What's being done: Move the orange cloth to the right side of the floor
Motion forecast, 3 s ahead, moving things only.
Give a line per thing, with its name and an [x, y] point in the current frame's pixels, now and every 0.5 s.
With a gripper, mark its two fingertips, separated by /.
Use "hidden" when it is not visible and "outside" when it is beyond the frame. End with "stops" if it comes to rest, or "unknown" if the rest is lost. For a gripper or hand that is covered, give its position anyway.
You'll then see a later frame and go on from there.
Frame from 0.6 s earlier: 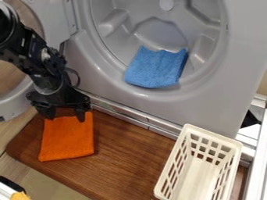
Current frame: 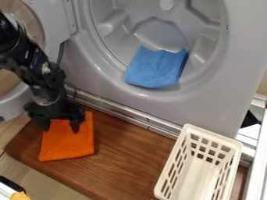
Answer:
orange cloth: [68, 136] [68, 136] [68, 136] [84, 139] [114, 147] [145, 157] [150, 162]
black robot gripper: [45, 130]/[76, 132] [47, 138]/[76, 139] [49, 146]/[77, 147] [66, 151]/[93, 153] [96, 156]/[123, 161] [126, 165]/[152, 173] [129, 167]/[157, 177]

